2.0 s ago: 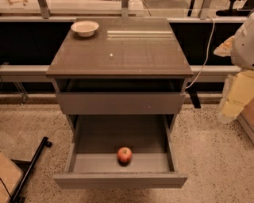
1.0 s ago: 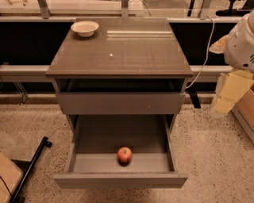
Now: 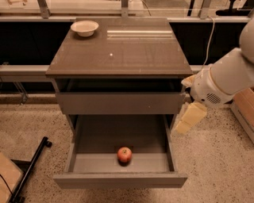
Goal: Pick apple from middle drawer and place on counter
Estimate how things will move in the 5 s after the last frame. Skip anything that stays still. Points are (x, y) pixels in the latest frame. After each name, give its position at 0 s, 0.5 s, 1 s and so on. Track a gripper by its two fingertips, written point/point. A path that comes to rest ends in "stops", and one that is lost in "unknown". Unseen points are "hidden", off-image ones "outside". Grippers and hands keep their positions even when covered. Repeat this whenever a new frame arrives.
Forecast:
robot gripper: (177, 132)/(182, 82) (150, 134)/(160, 89) (141, 137)/(151, 95) (128, 142)/(139, 104) (118, 145)/(130, 112) (118, 149)/(130, 117) (116, 153)/(129, 122) (118, 160)/(131, 132) (116, 165)/(129, 142) (116, 167)/(126, 148) (120, 161)/(124, 151)

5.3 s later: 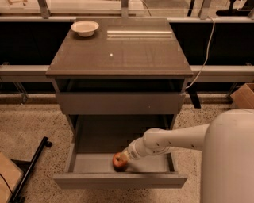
red apple: (120, 160) (121, 158) (125, 160) (123, 158) (124, 158) (124, 158) (123, 158) (122, 159) (122, 159) (125, 139) (131, 114)
robot gripper: (123, 157)/(123, 152) (123, 155)/(123, 150) (123, 153)/(121, 149) (120, 153)/(121, 146) (113, 159)/(127, 141) (113, 166)/(127, 146) (112, 168)/(126, 149) (115, 165)/(123, 153) (116, 164)/(122, 154) (118, 144)/(124, 133) (124, 120)/(131, 106)

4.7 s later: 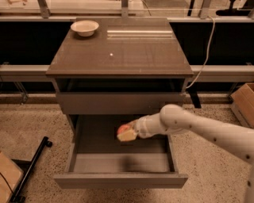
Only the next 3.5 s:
red apple: (125, 132) (133, 103) (133, 74) (130, 55) (130, 53) stops
robot gripper: (119, 138)/(125, 126) (126, 109)/(132, 94) (125, 81)/(131, 64) (123, 63)/(128, 44) (123, 59)/(129, 43) (123, 57)/(129, 42) (121, 59)/(127, 44) (122, 60)/(129, 45)

